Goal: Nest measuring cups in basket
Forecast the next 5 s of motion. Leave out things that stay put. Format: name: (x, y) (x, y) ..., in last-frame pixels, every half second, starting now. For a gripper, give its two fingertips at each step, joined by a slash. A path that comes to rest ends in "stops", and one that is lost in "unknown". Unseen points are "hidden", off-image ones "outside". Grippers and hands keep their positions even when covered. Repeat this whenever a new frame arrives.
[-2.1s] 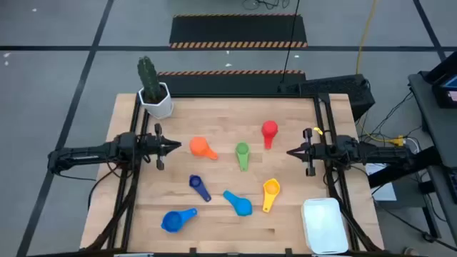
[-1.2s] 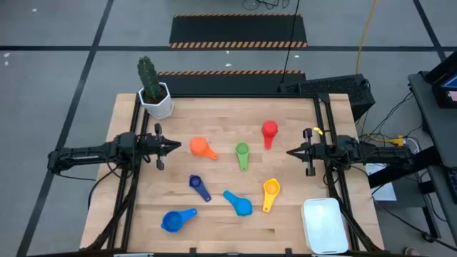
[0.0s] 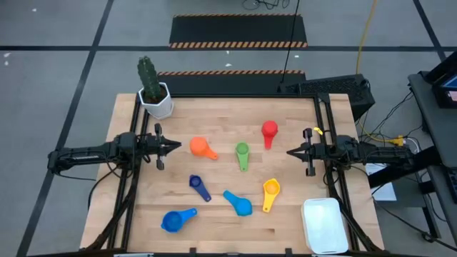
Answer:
robot's left gripper: (182, 144)/(182, 145) (182, 144)/(182, 145) (182, 144)/(182, 145) (182, 144)/(182, 145) (182, 144)/(182, 145) (182, 144)/(182, 145) (179, 142)/(179, 143) (165, 132)/(165, 134) (185, 129)/(185, 131) (204, 145)/(204, 146) (212, 161)/(212, 163)
robot's right gripper: (286, 154)/(286, 154) (286, 154)/(286, 154) (286, 154)/(286, 154) (286, 154)/(286, 154) (286, 154)/(286, 154) (286, 154)/(286, 154) (286, 154)/(286, 154) (286, 154)/(286, 154) (286, 154)/(286, 154) (288, 150)/(288, 150) (281, 144)/(281, 144)

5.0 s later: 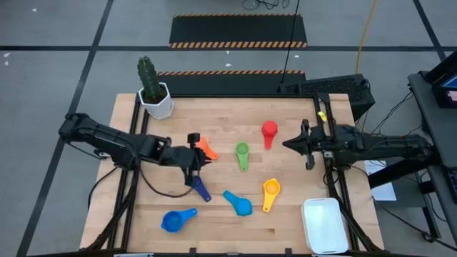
orange measuring cup: (203, 148) (203, 148) (203, 148) (203, 148) (202, 147) (202, 144) (213, 147) (224, 148) (228, 149) (231, 150) (239, 152)
robot's left gripper: (212, 161)/(212, 163) (216, 158)/(217, 168) (217, 156)/(218, 165) (215, 151)/(218, 159) (213, 153)/(215, 157) (215, 154)/(215, 154) (222, 152)/(222, 153) (232, 155)/(232, 155) (234, 155)/(234, 155) (238, 155)/(238, 156) (237, 153)/(237, 158)
robot's right gripper: (281, 144)/(281, 144) (271, 148)/(271, 148) (273, 146)/(273, 146) (273, 147)/(273, 147) (274, 147)/(274, 147) (272, 150)/(272, 150) (257, 151)/(257, 151) (239, 161)/(239, 156) (232, 159)/(233, 152) (232, 157)/(232, 155) (239, 157)/(239, 157)

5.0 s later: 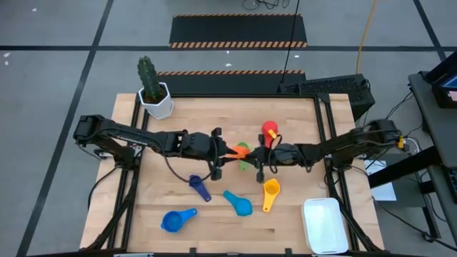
orange measuring cup: (239, 152) (273, 166) (302, 194) (317, 221) (323, 229) (325, 228) (323, 227) (322, 227) (322, 227) (322, 224) (322, 222)
white plastic basket: (324, 226) (324, 226) (324, 226) (324, 226) (324, 226) (324, 223) (322, 218) (322, 216) (322, 216) (322, 215) (323, 213)
robot's left gripper: (237, 153)/(237, 158) (230, 154)/(231, 159) (229, 163)/(229, 169) (225, 174)/(226, 180) (229, 183)/(230, 189) (230, 184)/(231, 189) (231, 181)/(232, 187) (232, 180)/(232, 186) (232, 180)/(233, 186) (233, 180)/(233, 187) (236, 182)/(237, 188)
robot's right gripper: (239, 157)/(239, 157) (269, 162)/(269, 162) (297, 189)/(297, 189) (311, 213)/(311, 213) (318, 226)/(318, 226) (316, 226)/(316, 226) (315, 224)/(315, 224) (314, 222)/(314, 221) (315, 222)/(315, 220) stops

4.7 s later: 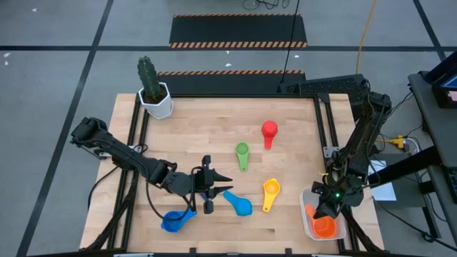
orange measuring cup: (322, 223) (322, 221) (323, 215) (319, 208) (314, 204) (313, 203) (313, 203) (313, 204) (308, 207) (301, 211) (294, 215)
white plastic basket: (323, 213) (323, 212) (321, 206) (320, 200) (317, 196) (317, 196) (317, 196) (317, 196) (312, 198) (304, 203) (296, 207)
robot's left gripper: (233, 181)/(234, 187) (237, 182)/(237, 188) (237, 183)/(238, 189) (237, 183)/(238, 189) (239, 184)/(239, 190) (242, 178)/(242, 184) (245, 169)/(245, 174) (246, 162)/(246, 168) (245, 164)/(245, 170) (244, 169)/(244, 175) (244, 169)/(244, 175)
robot's right gripper: (315, 219)/(315, 217) (317, 220)/(318, 216) (317, 212)/(319, 208) (319, 207)/(321, 202) (319, 200)/(321, 195) (318, 190)/(321, 185) (317, 177)/(319, 171) (314, 173)/(314, 167) (305, 175)/(305, 175) (291, 180)/(292, 180) (283, 183)/(283, 183)

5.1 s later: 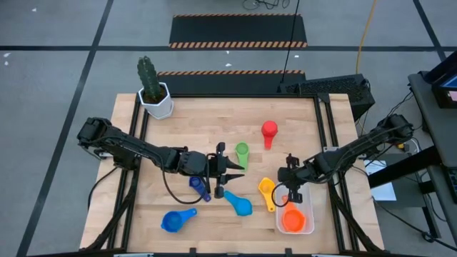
robot's left gripper: (244, 169)/(244, 175) (244, 169)/(244, 175) (242, 169)/(242, 175) (227, 185)/(226, 191) (211, 208)/(210, 214) (192, 205)/(194, 215) (185, 204)/(190, 213) (186, 212)/(189, 220) (189, 217)/(189, 220) (190, 225)/(190, 226) (189, 223)/(188, 234)
robot's right gripper: (282, 184)/(282, 184) (281, 186)/(281, 179) (284, 186)/(284, 178) (273, 176)/(274, 168) (271, 183)/(271, 174) (269, 184)/(268, 175) (270, 189)/(269, 180) stops

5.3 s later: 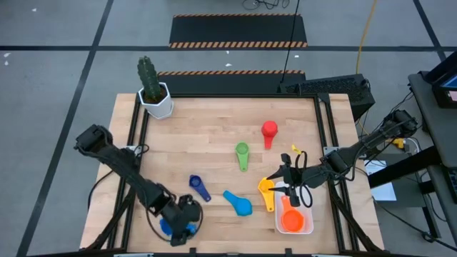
large blue measuring cup: (176, 226) (176, 225) (175, 224) (174, 222) (173, 219) (173, 219) (173, 220) (180, 212) (202, 192) (228, 171) (241, 178)
robot's left gripper: (195, 222)/(193, 236) (195, 222)/(193, 237) (189, 201)/(189, 214) (183, 187)/(189, 197) (176, 201)/(180, 206) (172, 203)/(178, 208) (177, 209)/(181, 215) (187, 210)/(187, 210) (216, 181)/(216, 181) (239, 174)/(239, 174) (251, 180)/(251, 180)
robot's right gripper: (268, 189)/(267, 179) (268, 189)/(267, 180) (268, 189)/(267, 180) (268, 189)/(267, 180) (269, 190)/(267, 181) (269, 190)/(267, 181) (269, 190)/(267, 181) (268, 189)/(267, 179) (261, 177)/(261, 168) (246, 174)/(246, 164) (244, 179)/(243, 170)

